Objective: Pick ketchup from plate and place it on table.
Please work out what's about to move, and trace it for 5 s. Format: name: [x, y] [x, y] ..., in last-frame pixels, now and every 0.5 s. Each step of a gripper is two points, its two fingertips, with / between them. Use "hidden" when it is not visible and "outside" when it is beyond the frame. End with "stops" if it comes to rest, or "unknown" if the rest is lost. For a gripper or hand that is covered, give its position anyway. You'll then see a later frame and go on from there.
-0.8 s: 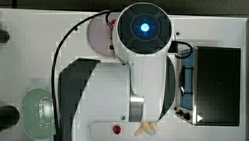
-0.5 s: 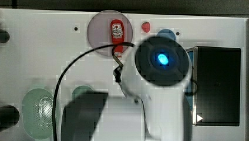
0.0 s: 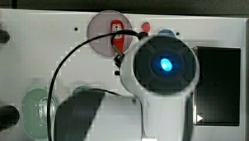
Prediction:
red ketchup bottle: [118, 37] [118, 37] hidden hidden hidden hidden hidden hidden [118, 39] hidden [139, 70]
gripper: [143, 87]/[124, 67] [130, 69]/[115, 54] [126, 59]/[109, 51] [127, 49]/[110, 45] [126, 43]/[110, 41] [126, 39]/[110, 38] [125, 37]/[114, 36] [125, 36]/[114, 35] [125, 40]/[113, 38] [143, 36]/[127, 32] [149, 63]/[136, 58]

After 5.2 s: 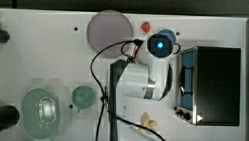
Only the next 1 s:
red ketchup bottle: [139, 70] [136, 79] [134, 87]
gripper: [147, 72]/[134, 67] [143, 88]/[129, 83] [141, 87]/[126, 83]

